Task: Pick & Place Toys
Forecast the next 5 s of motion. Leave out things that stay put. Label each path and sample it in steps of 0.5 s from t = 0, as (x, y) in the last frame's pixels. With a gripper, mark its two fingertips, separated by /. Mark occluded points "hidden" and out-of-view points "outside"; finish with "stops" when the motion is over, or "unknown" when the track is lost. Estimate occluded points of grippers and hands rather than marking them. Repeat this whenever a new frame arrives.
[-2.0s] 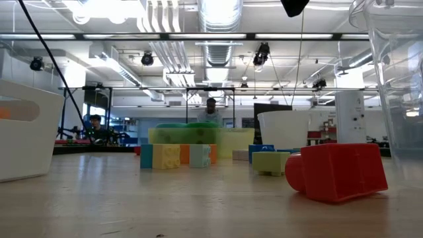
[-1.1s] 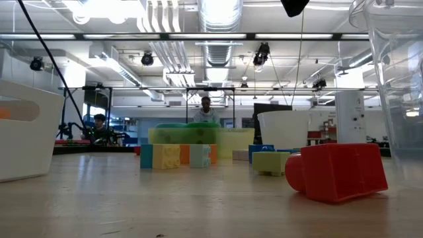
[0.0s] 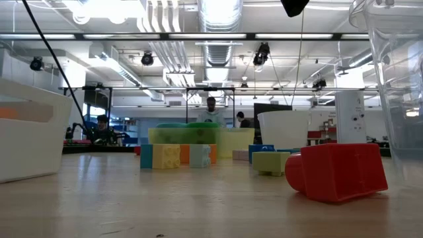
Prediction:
red foam die: hidden hidden (156, 21) (163, 36) (174, 61) (183, 74) (191, 69) (204, 82) (221, 97) (232, 105) (238, 103)
robot's left gripper: outside outside outside (166, 45)/(182, 17) (171, 64)/(186, 46) (176, 66)/(192, 56) (178, 66)/(193, 61) (191, 77)/(203, 70) (219, 87)/(229, 83) (228, 101)/(235, 100) (234, 95)/(240, 93)

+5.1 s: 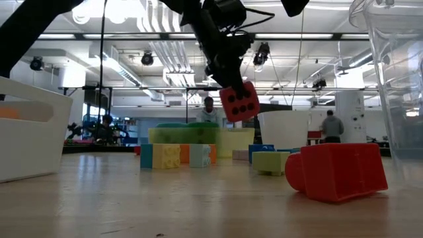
red foam die: (239, 102) (233, 113) (225, 120) (218, 124) (213, 126) (212, 126) (215, 125) (214, 125) (211, 126) stops
translucent yellow container: (201, 143) (198, 143) (191, 143) (183, 143) (177, 143) (174, 143) (177, 143) (177, 143) (174, 143) stops
teal foam die: (171, 139) (168, 139) (161, 139) (151, 139) (145, 139) (142, 139) stops
green foam die: (203, 139) (200, 139) (192, 139) (184, 139) (178, 139) (176, 138) (178, 137) (178, 137) stops
robot's left gripper: (234, 94)/(241, 93) (227, 108)/(233, 108) (220, 114)/(226, 114) (215, 119)/(220, 119) (209, 122)/(215, 122) (210, 120)/(216, 120) (214, 118)/(221, 117) (212, 118)/(219, 118) (205, 116)/(211, 119) (204, 111)/(211, 116) (206, 100)/(213, 103)

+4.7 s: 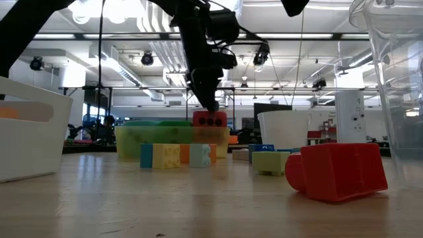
red foam die: (210, 128) (210, 128) (210, 128) (210, 128) (210, 128) (210, 128) (208, 133) (208, 134) (208, 134) (207, 138) (206, 137)
robot's left gripper: (205, 107)/(211, 112) (205, 98)/(212, 101) (203, 96)/(215, 100) (204, 96)/(216, 98) (211, 98)/(211, 98) (211, 102)/(211, 102) (204, 120)/(204, 120) (208, 112)/(208, 112) (208, 114)/(208, 114) (203, 124)/(203, 124) (204, 115)/(204, 115)

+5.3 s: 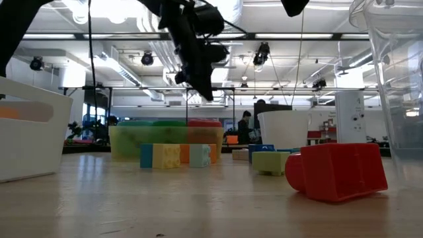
red foam die: (204, 136) (204, 136) (204, 136) (204, 136) (204, 136) (204, 136) (204, 136) (213, 137) (216, 137) stops
translucent yellow container: (167, 143) (167, 143) (167, 143) (167, 143) (167, 143) (167, 143) (167, 143) (176, 143) (178, 143) stops
teal foam die: (135, 139) (135, 139) (135, 139) (135, 139) (135, 139) (135, 139) (135, 139) (144, 139) (147, 139) stops
green foam die: (169, 138) (169, 138) (169, 138) (169, 138) (169, 138) (169, 138) (169, 138) (178, 138) (181, 138) stops
robot's left gripper: (211, 100)/(211, 100) (170, 77)/(174, 77) (116, 97)/(128, 99) (111, 122)/(121, 126) (124, 124)/(134, 127) (110, 114)/(121, 118) (109, 133)/(116, 135) (125, 140)/(132, 140) (125, 141)/(131, 142) (118, 141)/(130, 143) (106, 148)/(127, 149)

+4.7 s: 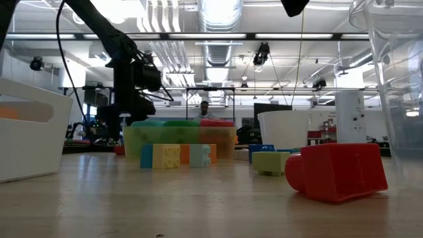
small red block: (121, 151) (121, 151) (121, 151) (121, 151) (121, 151) (113, 133) (104, 116) (96, 99) hidden hidden hidden
robot's left gripper: (117, 142)/(132, 143) (109, 149)/(131, 150) (112, 150)/(130, 150) (114, 152)/(125, 152) (117, 152)/(123, 152) (119, 146)/(125, 146) (108, 127)/(114, 127) (91, 97)/(96, 96) (70, 66)/(73, 62) outside outside

